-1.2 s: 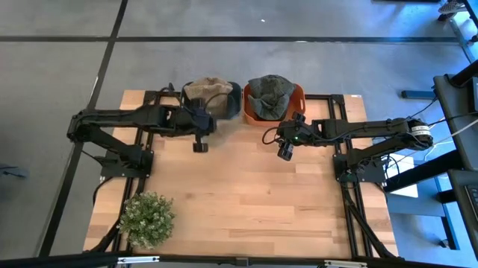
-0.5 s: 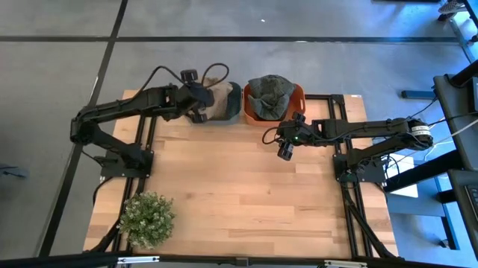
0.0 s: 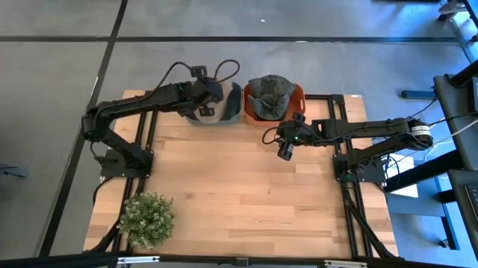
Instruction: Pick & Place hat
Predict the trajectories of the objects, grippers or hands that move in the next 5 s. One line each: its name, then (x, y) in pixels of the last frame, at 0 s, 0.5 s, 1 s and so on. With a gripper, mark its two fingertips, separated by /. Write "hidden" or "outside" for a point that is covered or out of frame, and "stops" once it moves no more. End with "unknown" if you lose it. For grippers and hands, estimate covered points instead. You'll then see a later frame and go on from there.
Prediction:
robot's left gripper: (210, 84)/(210, 84) (211, 88)/(211, 88) (219, 97)/(219, 97) (220, 106)/(220, 106) (213, 105)/(213, 105) (207, 103)/(207, 103) (206, 104)/(206, 104) (207, 109)/(207, 109) (208, 103)/(209, 105) (200, 88)/(203, 94) (201, 89)/(204, 95)

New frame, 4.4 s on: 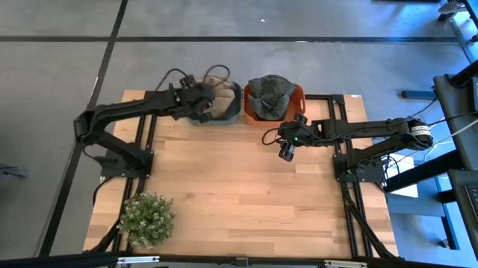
robot's left gripper: (203, 91)/(206, 97) (198, 86)/(202, 91) (204, 115)/(206, 121) (196, 128)/(197, 134) (191, 129)/(193, 134) (189, 128)/(192, 133) (190, 132)/(192, 137) stops
robot's right gripper: (277, 142)/(281, 132) (280, 145)/(283, 135) (285, 157)/(286, 146) (299, 151)/(300, 140) (308, 146)/(309, 135) (306, 145)/(308, 135) (300, 149)/(302, 139) stops

